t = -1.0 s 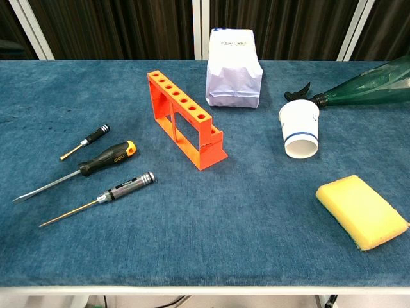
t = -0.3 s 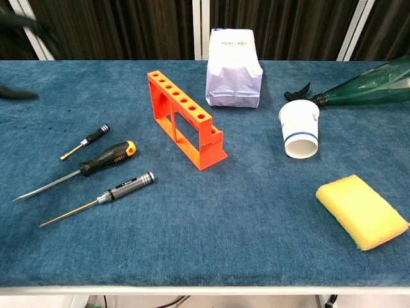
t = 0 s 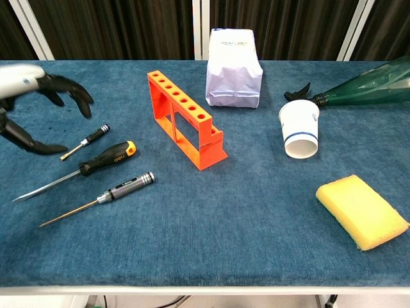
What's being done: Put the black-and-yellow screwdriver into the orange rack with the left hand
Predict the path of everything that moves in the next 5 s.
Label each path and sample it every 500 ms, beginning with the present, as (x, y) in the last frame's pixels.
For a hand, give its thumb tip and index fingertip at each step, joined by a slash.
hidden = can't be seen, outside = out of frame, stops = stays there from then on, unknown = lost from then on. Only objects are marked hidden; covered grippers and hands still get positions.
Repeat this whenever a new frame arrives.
black-and-yellow screwdriver: (77, 172) (77, 172) (77, 172) (76, 170) (75, 165) (65, 153) (72, 122) (94, 70) (129, 20) (159, 6) (165, 17)
left robot hand: (67, 149)/(89, 117) (108, 152)/(113, 129) (115, 160)/(113, 142) (116, 163)/(115, 144) (113, 161)/(114, 141) (93, 145)/(98, 121) (76, 106)/(84, 84) (83, 40)/(92, 27) (96, 0)/(108, 0) outside outside

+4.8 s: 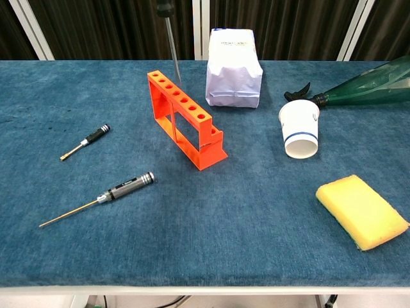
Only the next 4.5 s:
black-and-yellow screwdriver: (166, 13) (164, 22) (162, 31) (164, 45) (168, 64) (169, 78) (170, 86) (170, 86) (173, 85) (174, 85)
left robot hand: outside outside outside (160, 9)/(164, 4) (169, 39)/(171, 25) (172, 59)/(174, 45) (174, 73)/(177, 59) (177, 76)/(180, 64) (176, 72)/(188, 46) (119, 43)/(132, 14)

